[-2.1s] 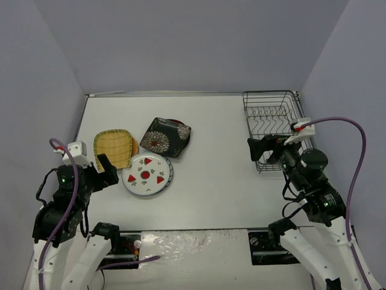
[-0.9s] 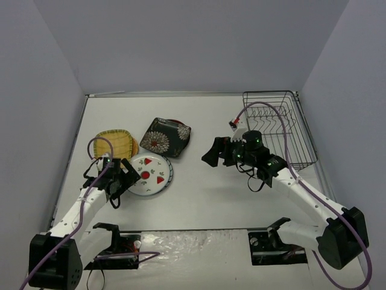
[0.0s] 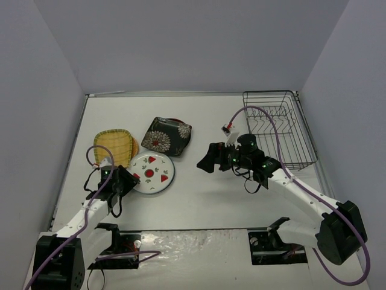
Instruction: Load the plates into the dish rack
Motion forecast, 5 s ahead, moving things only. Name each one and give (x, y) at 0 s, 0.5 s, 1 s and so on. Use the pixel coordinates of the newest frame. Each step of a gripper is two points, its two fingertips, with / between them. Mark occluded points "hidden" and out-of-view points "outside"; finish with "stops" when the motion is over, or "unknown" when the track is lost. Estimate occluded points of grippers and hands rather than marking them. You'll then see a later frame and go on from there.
white watermelon-pattern plate: (150, 173) (163, 172) (163, 172) (160, 175) (157, 177) (156, 179) (157, 179) (159, 176) (158, 175) (159, 166) (166, 151)
white plate with blue stripes: (152, 173) (165, 172) stops
robot's left gripper: (132, 184)/(137, 179) (146, 184)/(150, 181) (142, 185)/(146, 182) (142, 180)/(144, 179) (135, 186)/(136, 185) (134, 192)/(137, 189) (136, 192)/(142, 186) (140, 187)/(143, 183) (140, 182)/(141, 181) (141, 170)/(142, 168) (146, 157)/(147, 155)
robot's right gripper: (197, 165)/(213, 161) (197, 166)/(212, 162) (197, 166)/(212, 162) (199, 165)/(214, 160) (199, 166)/(214, 161) (199, 166)/(214, 161) (199, 168)/(215, 163) (201, 170)/(216, 165) (200, 170)/(215, 165) (188, 160)/(201, 158) (178, 150)/(188, 149)

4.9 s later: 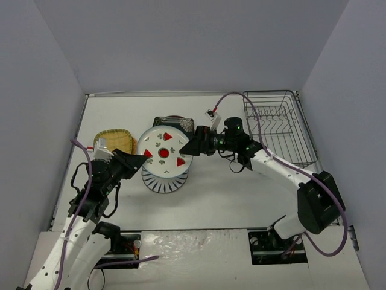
white watermelon-pattern plate: (165, 152) (169, 149) (177, 146) (188, 142) (230, 109) (287, 102) (293, 95) (295, 97) (294, 103) (292, 110) (293, 112)
robot's left gripper: (144, 157)/(145, 156) (148, 154)/(149, 153) (149, 151)/(149, 150) (142, 156)/(154, 146) (115, 161)/(138, 156) (117, 174)/(140, 172) (115, 173)/(139, 171) stops
robot's right gripper: (180, 152)/(191, 151) (177, 150)/(185, 150) (183, 146)/(184, 146) (199, 141)/(200, 141) (242, 110)/(245, 109) (295, 103)/(299, 103) (301, 94)/(305, 94) (303, 97)/(307, 97) (302, 102)/(305, 102) (295, 112)/(298, 112) (288, 107)/(308, 107)

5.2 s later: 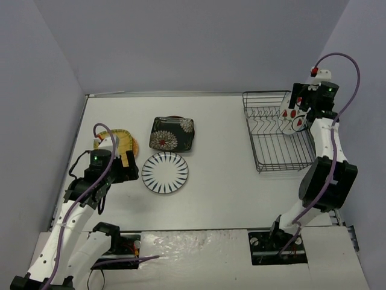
white plate with blue stripes: (165, 172) (165, 172) (165, 172) (165, 172) (168, 173) (171, 173) (171, 175) (170, 177) (171, 175) (190, 155) (248, 116)
robot's left gripper: (114, 172)/(137, 169) (126, 185)/(143, 176) (137, 183)/(147, 177) (145, 183)/(147, 181) (147, 182)/(148, 181) (151, 180)/(152, 179) (152, 185)/(153, 184) (152, 191)/(153, 189) (152, 199)/(157, 191) (144, 191)/(156, 177) (126, 173)/(148, 166)
robot's right gripper: (293, 100)/(317, 101) (238, 109)/(259, 110) (208, 154)/(225, 153) (200, 161)/(215, 160) (193, 171)/(206, 175) (186, 174)/(197, 182) (178, 174)/(185, 183) (182, 180)/(184, 183) (184, 179)/(185, 180) (198, 153)/(200, 153) (265, 115)/(268, 115)

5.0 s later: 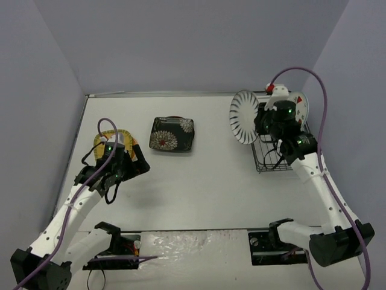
white plate with blue stripes: (245, 117) (284, 101) (291, 101) (286, 108) (284, 112) (287, 113) stops
robot's left gripper: (128, 175)/(149, 166) (127, 170)/(149, 167) (129, 168)/(151, 165) (128, 167)/(149, 163) (127, 167)/(149, 163) (129, 168)/(150, 164) (136, 162)/(155, 153) (145, 148)/(161, 138) (154, 145)/(164, 138) (158, 145)/(162, 142) (157, 144)/(159, 142)
robot's right gripper: (255, 120)/(258, 120) (293, 103)/(296, 103) (299, 100)/(302, 100) (293, 108)/(296, 107) (290, 113)/(293, 113) (288, 108)/(306, 109) (290, 91)/(313, 98) (249, 111)/(266, 114) (246, 117)/(262, 118) (244, 122)/(260, 122) (240, 123)/(256, 123)

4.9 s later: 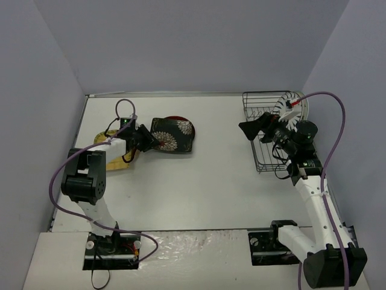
dark square floral plate: (171, 135) (170, 136) (171, 126) (172, 122) (173, 121) (174, 125) (183, 130) (233, 112) (271, 107) (284, 108) (282, 110)
robot's left gripper: (157, 145)/(160, 143) (157, 144)/(158, 142) (156, 136)/(158, 134) (157, 134)/(158, 132) (158, 133)/(159, 132) (158, 138)/(159, 136) (154, 147)/(161, 137) (133, 153)/(152, 147) (125, 163)/(147, 161) stops
robot's right gripper: (241, 123)/(257, 123) (226, 127)/(240, 128) (203, 127)/(216, 133) (190, 117)/(201, 124) (181, 124)/(190, 129) (184, 124)/(186, 125) (193, 127)/(195, 128) (247, 104)/(250, 104) (288, 97)/(291, 96) (293, 99)/(295, 99) (287, 105)/(290, 104)

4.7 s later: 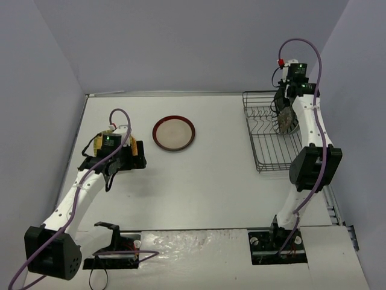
beige plate with red rim: (174, 133) (174, 133) (174, 133) (174, 133) (174, 133) (175, 133) (179, 138) (179, 151) (179, 156) stops
robot's left gripper: (124, 164)/(146, 162) (123, 164)/(145, 162) (122, 163)/(144, 162) (131, 163)/(151, 158) (148, 146)/(164, 136) (154, 145)/(164, 139) (164, 145)/(165, 143) (163, 157)/(164, 155) (161, 163)/(163, 161) stops
robot's right gripper: (291, 101)/(294, 100) (285, 107)/(288, 106) (282, 101)/(290, 99) (282, 92)/(306, 90) (268, 97)/(291, 102) (246, 120)/(265, 121) (224, 136)/(238, 139) (201, 144)/(212, 152) (192, 153)/(204, 163) (188, 155)/(198, 166) (186, 156)/(193, 166)

